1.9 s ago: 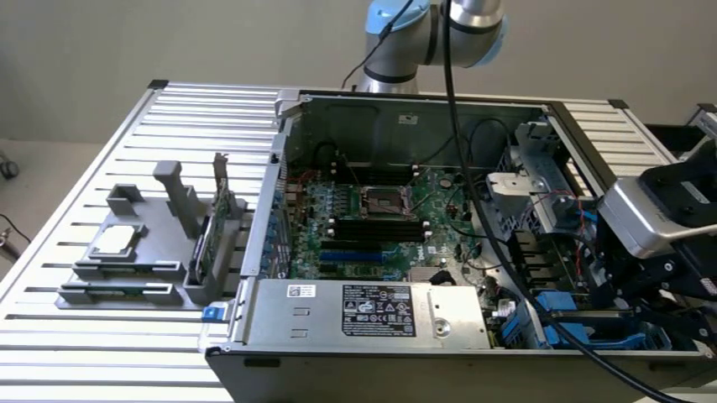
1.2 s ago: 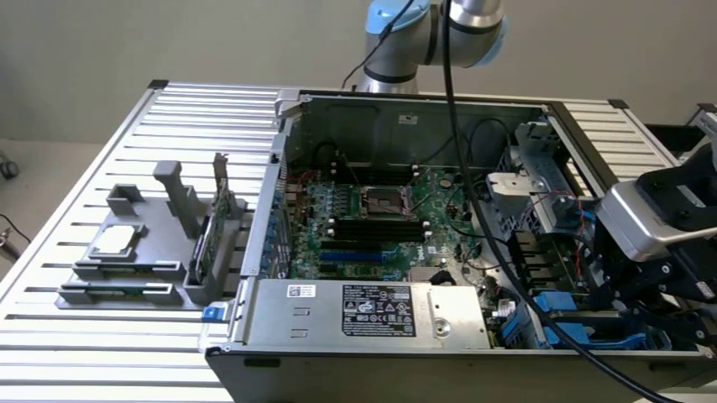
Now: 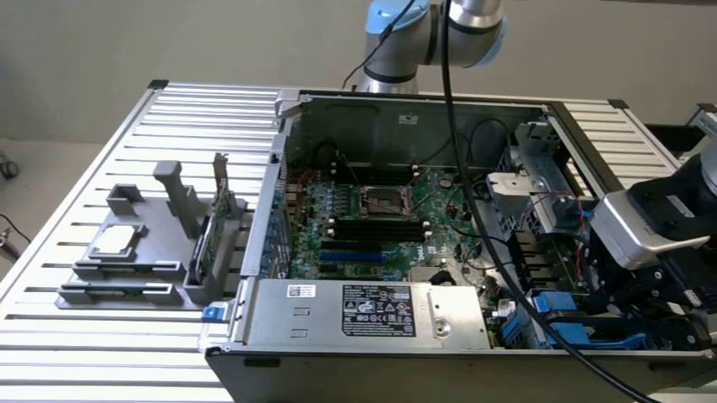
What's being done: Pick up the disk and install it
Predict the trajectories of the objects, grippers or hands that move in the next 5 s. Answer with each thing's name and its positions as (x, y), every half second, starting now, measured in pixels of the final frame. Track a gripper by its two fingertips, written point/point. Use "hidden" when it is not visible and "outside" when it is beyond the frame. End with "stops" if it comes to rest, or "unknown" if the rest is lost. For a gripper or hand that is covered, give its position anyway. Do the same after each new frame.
gripper: (592, 312)/(593, 313) (591, 314)/(591, 314) (590, 314)/(590, 315) (595, 310)/(595, 311) (603, 303)/(603, 303) (612, 294)/(613, 295) stops

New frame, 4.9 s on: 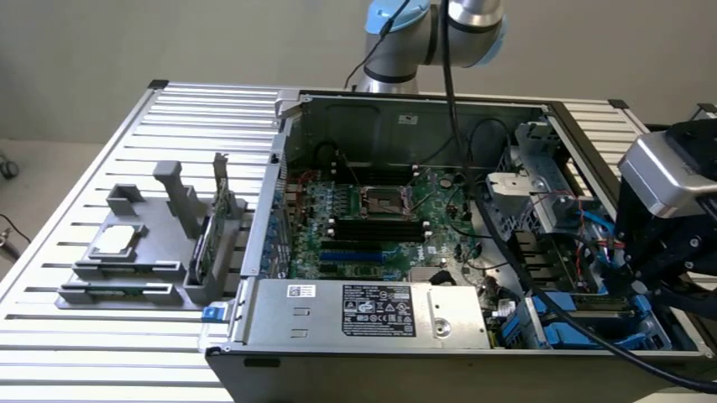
gripper: (615, 294)/(615, 294) (616, 294)/(616, 295) (617, 294)/(618, 295) (616, 292)/(616, 292) (616, 289)/(616, 290) (618, 286)/(618, 286) (620, 283)/(620, 284) (621, 281)/(621, 282) stops

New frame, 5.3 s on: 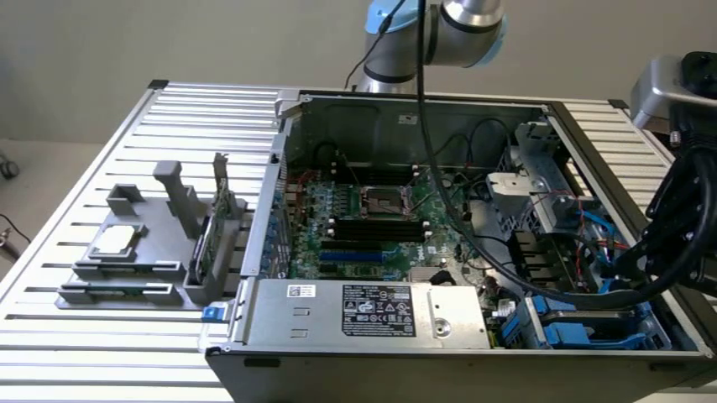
gripper: (626, 278)/(626, 278) (627, 277)/(627, 278) (629, 277)/(629, 278) (631, 277)/(631, 278) (632, 277)/(632, 278) (634, 278)/(634, 278) (636, 278)/(636, 279) (638, 279)/(638, 279) (640, 280)/(639, 280) stops

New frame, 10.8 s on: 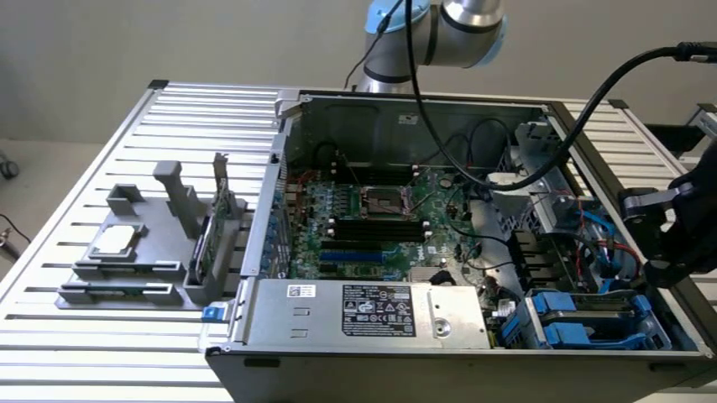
gripper: (652, 284)/(652, 283) (649, 281)/(649, 281) (646, 278)/(645, 278) (642, 274)/(641, 274) (640, 273)/(639, 273) (639, 275)/(638, 274) (639, 278)/(638, 277) (638, 281)/(637, 280) (633, 282)/(632, 282) stops

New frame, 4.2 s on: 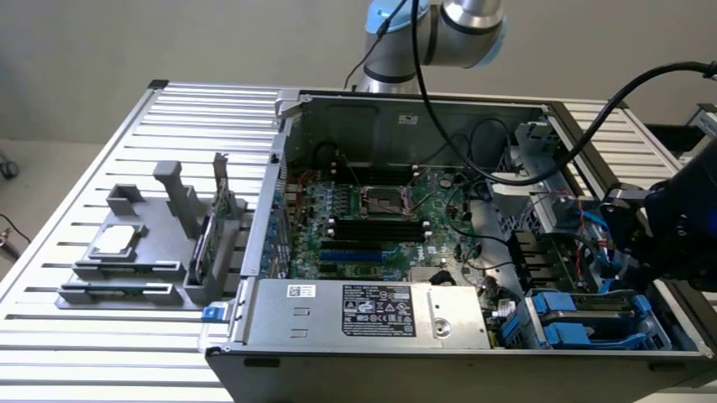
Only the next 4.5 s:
gripper: (631, 283)/(631, 282) (631, 283)/(630, 283) (629, 285)/(629, 285) (629, 287)/(628, 287) (628, 289)/(628, 289) (628, 290)/(627, 290) (627, 290)/(626, 290) (626, 291)/(626, 290) (631, 295)/(621, 287) (639, 302)/(612, 282)

